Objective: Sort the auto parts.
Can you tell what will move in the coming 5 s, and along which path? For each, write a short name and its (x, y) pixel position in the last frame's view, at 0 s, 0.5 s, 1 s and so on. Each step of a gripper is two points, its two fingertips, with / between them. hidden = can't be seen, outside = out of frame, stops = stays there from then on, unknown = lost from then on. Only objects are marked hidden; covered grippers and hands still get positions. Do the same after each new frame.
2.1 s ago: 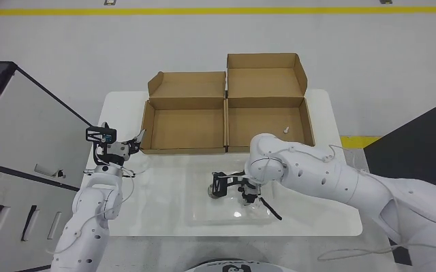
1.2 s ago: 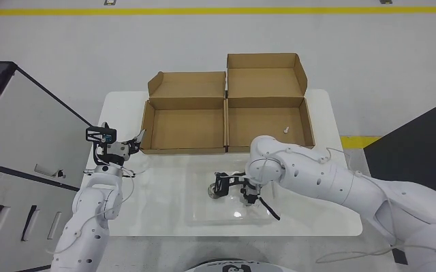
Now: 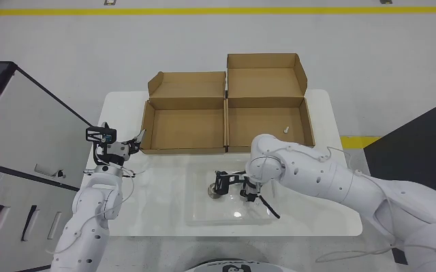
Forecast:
small silver bolt: hidden hidden (245, 197) (252, 184) (277, 167) (286, 162) (288, 159) (280, 160) (278, 160) (285, 164) (285, 164)
right gripper: (246, 201)/(245, 199) (246, 199)/(245, 196) (245, 199)/(244, 195) (253, 186)/(252, 182) (278, 168)/(278, 165) (288, 164)/(288, 160) (291, 161)/(291, 157) (284, 163)/(282, 158) (284, 163)/(279, 158) (291, 166)/(282, 162) (291, 166)/(282, 162)

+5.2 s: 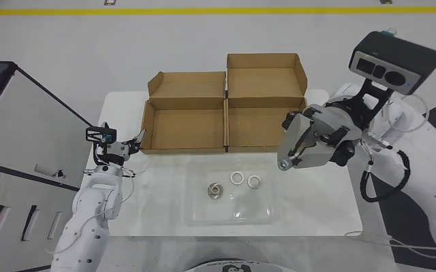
small silver bolt: (285, 164) (300, 176) (326, 189) (311, 188) (315, 187) (338, 189) (341, 188) (296, 143) (303, 116) (305, 108) (293, 102)
right gripper: (291, 166)/(282, 162) (306, 177)/(294, 173) (332, 186)/(317, 185) (318, 186)/(304, 185) (322, 185)/(307, 184) (345, 185)/(328, 185) (347, 185)/(330, 185) (303, 145)/(295, 139) (307, 119)/(305, 113) (307, 110)/(307, 106) (294, 103)/(294, 100)

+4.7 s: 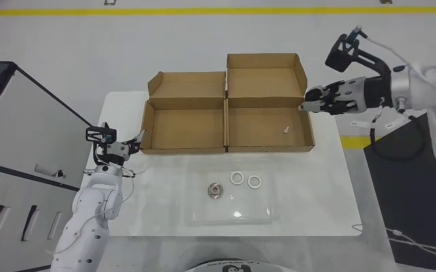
small silver bolt: (300, 108) (289, 97) (282, 106) (275, 115) (271, 120) (270, 122) (271, 123) (272, 125) stops
right gripper: (302, 109)/(302, 106) (290, 99)/(289, 95) (283, 107)/(282, 104) (276, 115)/(275, 112) (272, 121)/(270, 118) (272, 122)/(270, 120) (272, 124)/(270, 121) (272, 126)/(270, 123) (273, 130)/(271, 127) (273, 130)/(271, 127) (272, 130)/(267, 126)

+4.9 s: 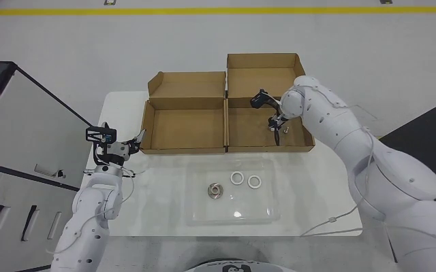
right gripper: (272, 131)/(268, 126) (269, 129)/(262, 126) (264, 118)/(258, 116) (261, 128)/(258, 125) (249, 151)/(247, 148) (245, 175)/(242, 171) (249, 184)/(238, 161) (252, 188)/(234, 148) (251, 187)/(231, 150) (251, 187)/(229, 151) (251, 191)/(230, 156)

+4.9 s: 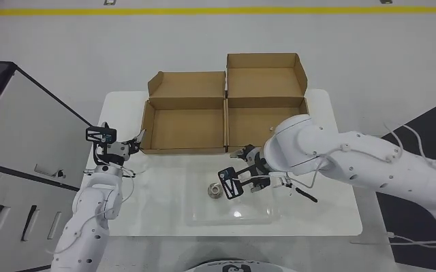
right gripper: (251, 191)/(230, 156) (251, 191)/(230, 156) (249, 191)/(226, 159) (248, 191)/(224, 160) (248, 191)/(224, 160) (248, 192)/(225, 161) (249, 193)/(225, 164) (250, 197)/(227, 173) stops

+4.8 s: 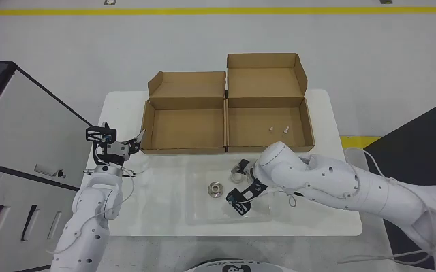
right gripper: (253, 194)/(231, 172) (252, 194)/(229, 173) (251, 194)/(228, 174) (249, 192)/(229, 176) (250, 189)/(233, 176) (252, 188)/(235, 175) (254, 187)/(238, 173) (255, 186)/(239, 173) (255, 187)/(240, 174) (251, 192)/(236, 180) (251, 192)/(236, 180)

